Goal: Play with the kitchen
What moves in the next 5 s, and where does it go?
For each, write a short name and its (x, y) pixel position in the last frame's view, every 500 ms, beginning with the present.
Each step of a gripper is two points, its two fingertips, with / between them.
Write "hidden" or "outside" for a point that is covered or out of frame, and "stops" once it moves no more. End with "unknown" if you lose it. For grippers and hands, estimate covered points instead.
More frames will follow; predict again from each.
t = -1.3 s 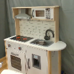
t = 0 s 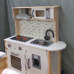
gripper: (2, 51)/(6, 52) (4, 50)/(8, 51) (7, 50)/(11, 50) (10, 49)/(14, 50) (12, 48)/(17, 50) (14, 49)/(19, 50) (17, 48)/(22, 50) (17, 48)/(23, 49) (17, 48)/(22, 49) (20, 48)/(20, 48) (20, 48)/(20, 48)

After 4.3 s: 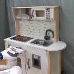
gripper: (20, 48)/(20, 48) (20, 48)/(20, 48) (20, 48)/(20, 48) (20, 48)/(20, 48) (20, 48)/(20, 48) (20, 48)/(20, 48) (20, 48)/(20, 48) (20, 48)/(20, 48) (20, 48)/(20, 49) (19, 45)/(21, 52) (17, 43)/(19, 50)

